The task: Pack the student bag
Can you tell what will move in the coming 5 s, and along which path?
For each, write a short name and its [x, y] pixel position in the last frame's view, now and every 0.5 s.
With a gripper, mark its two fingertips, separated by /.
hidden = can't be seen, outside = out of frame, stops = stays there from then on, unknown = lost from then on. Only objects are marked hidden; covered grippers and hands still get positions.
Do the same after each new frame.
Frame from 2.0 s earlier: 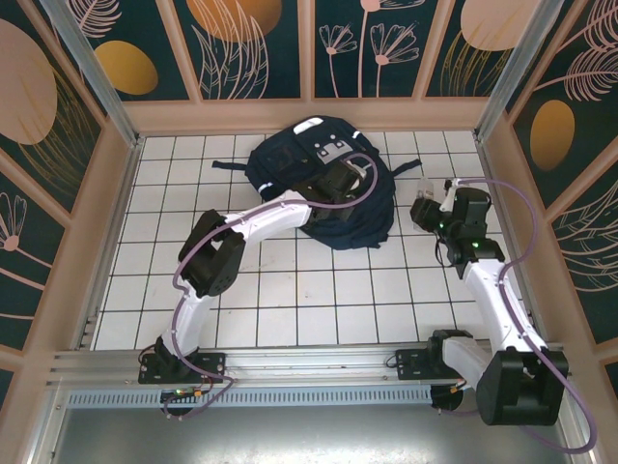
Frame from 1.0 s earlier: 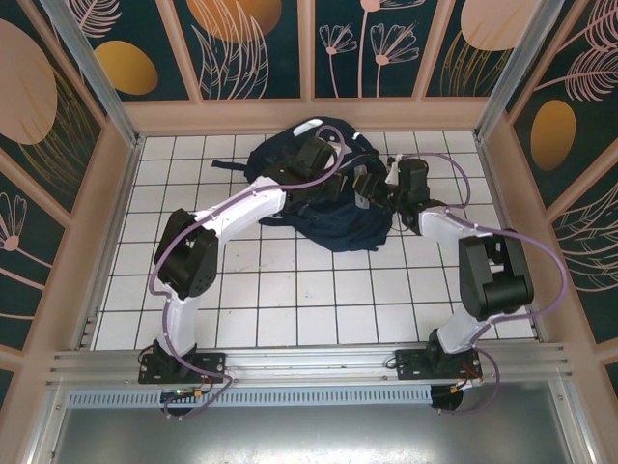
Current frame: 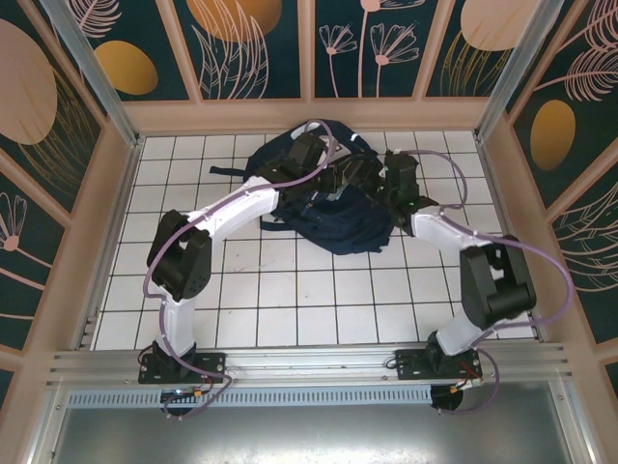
robot's left gripper: [336, 176]/[339, 176] [307, 169]/[322, 167] [270, 183]/[285, 178] [271, 199]/[284, 194] [273, 199]/[285, 195] [271, 196]/[283, 191] [272, 184]/[284, 179] [263, 194]/[274, 185] [298, 198]/[304, 187] [294, 212]/[302, 200] [304, 206]/[304, 206]
robot's right gripper: [348, 169]/[363, 182] [322, 190]/[339, 196] [287, 218]/[306, 227] [291, 218]/[302, 226] [302, 213]/[315, 224] [319, 218]/[319, 218] [331, 230]/[332, 230] [328, 237]/[329, 237] [308, 233]/[308, 233] stops

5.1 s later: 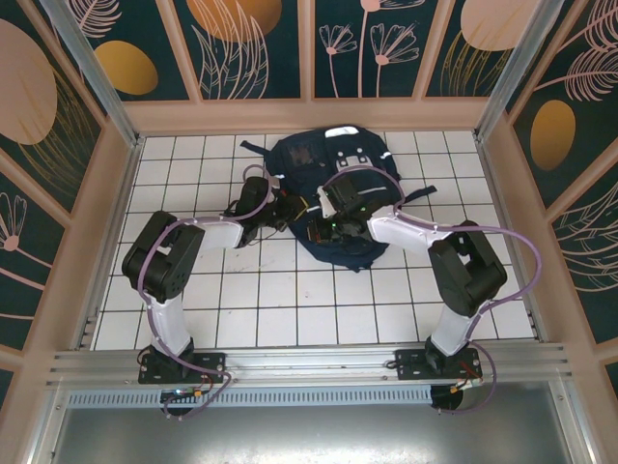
navy backpack: [333, 194] [331, 195] [329, 197] [327, 200] [314, 189] stops
robot's left gripper: [305, 206]/[305, 206] [307, 207]/[307, 207] [298, 207]/[298, 207] [279, 179]/[287, 170] [242, 166]/[257, 151] [248, 204]/[261, 186] [265, 202]/[265, 202] [266, 201]/[266, 201] [261, 203]/[268, 193] [194, 181]/[222, 163] [150, 223]/[183, 208]
robot's right gripper: [312, 235]/[312, 235] [344, 233]/[344, 233] [381, 219]/[381, 219] [328, 240]/[328, 240] [279, 229]/[279, 229] [274, 221]/[274, 221] [276, 223]/[276, 223] [319, 229]/[319, 229] [329, 211]/[337, 212] [396, 187]/[426, 192] [415, 206]/[444, 211]

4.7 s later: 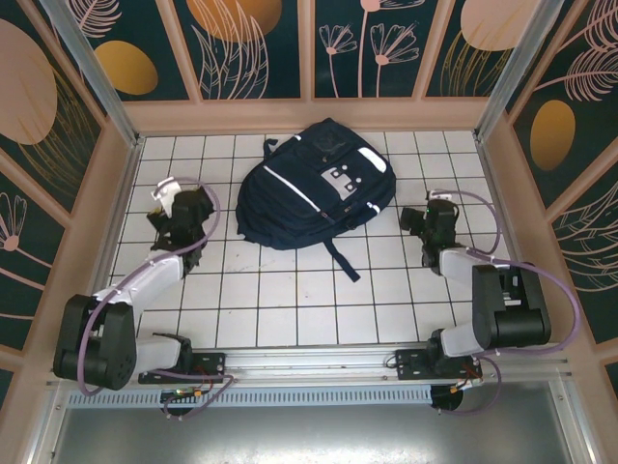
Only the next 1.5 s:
robot's left gripper: [160, 208]/[193, 191] [153, 222]/[186, 209] [154, 220]/[189, 209] [156, 219]/[190, 208]
robot's right gripper: [411, 210]/[440, 216] [422, 211]/[455, 218] [421, 207]/[454, 214] [419, 207]/[451, 213]

